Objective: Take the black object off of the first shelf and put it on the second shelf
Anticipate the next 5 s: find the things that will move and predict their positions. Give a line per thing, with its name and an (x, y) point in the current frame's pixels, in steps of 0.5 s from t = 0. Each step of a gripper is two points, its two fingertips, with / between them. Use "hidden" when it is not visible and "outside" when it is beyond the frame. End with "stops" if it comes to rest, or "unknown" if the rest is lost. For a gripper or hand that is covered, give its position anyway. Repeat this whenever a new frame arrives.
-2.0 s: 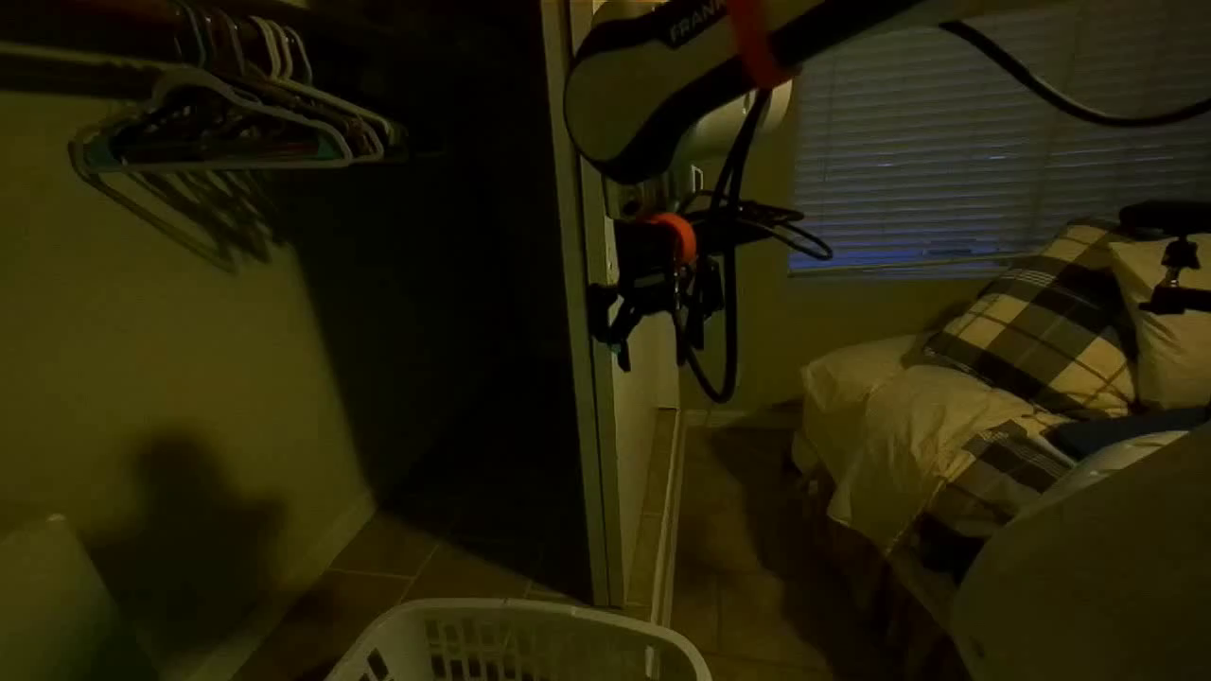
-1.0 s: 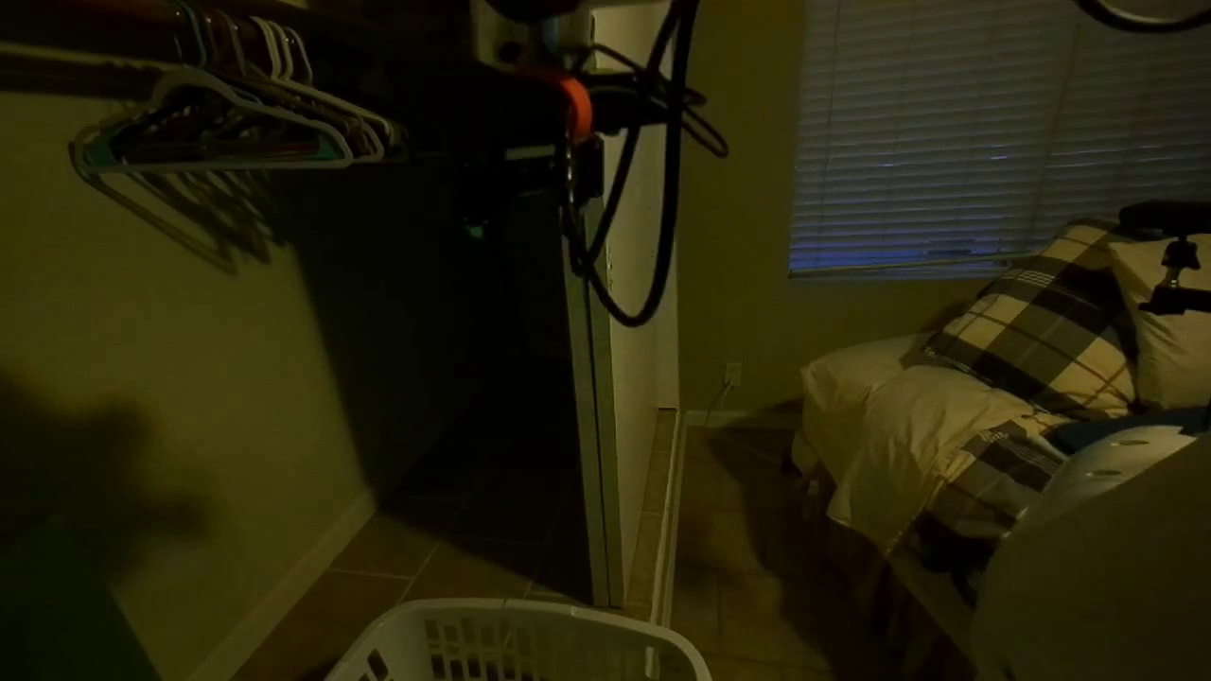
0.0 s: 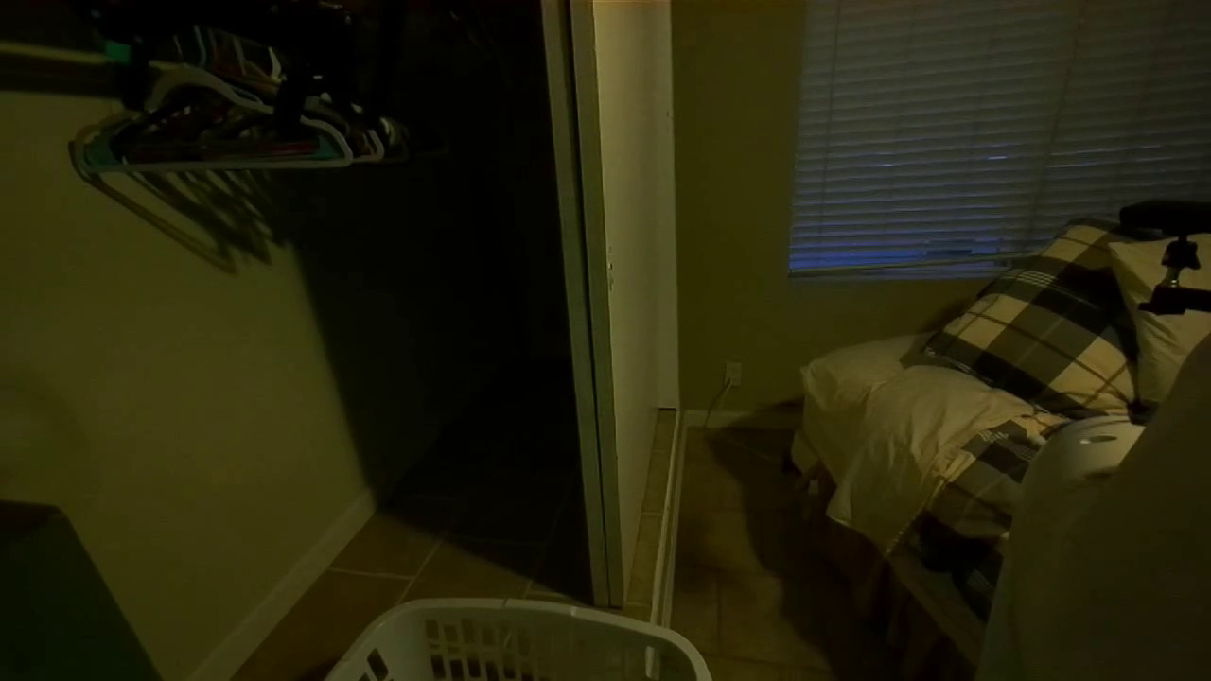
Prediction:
gripper: (279, 133)/(137, 105) (277, 132)/(134, 104) (121, 0)/outside outside outside outside outside outside outside outside outside

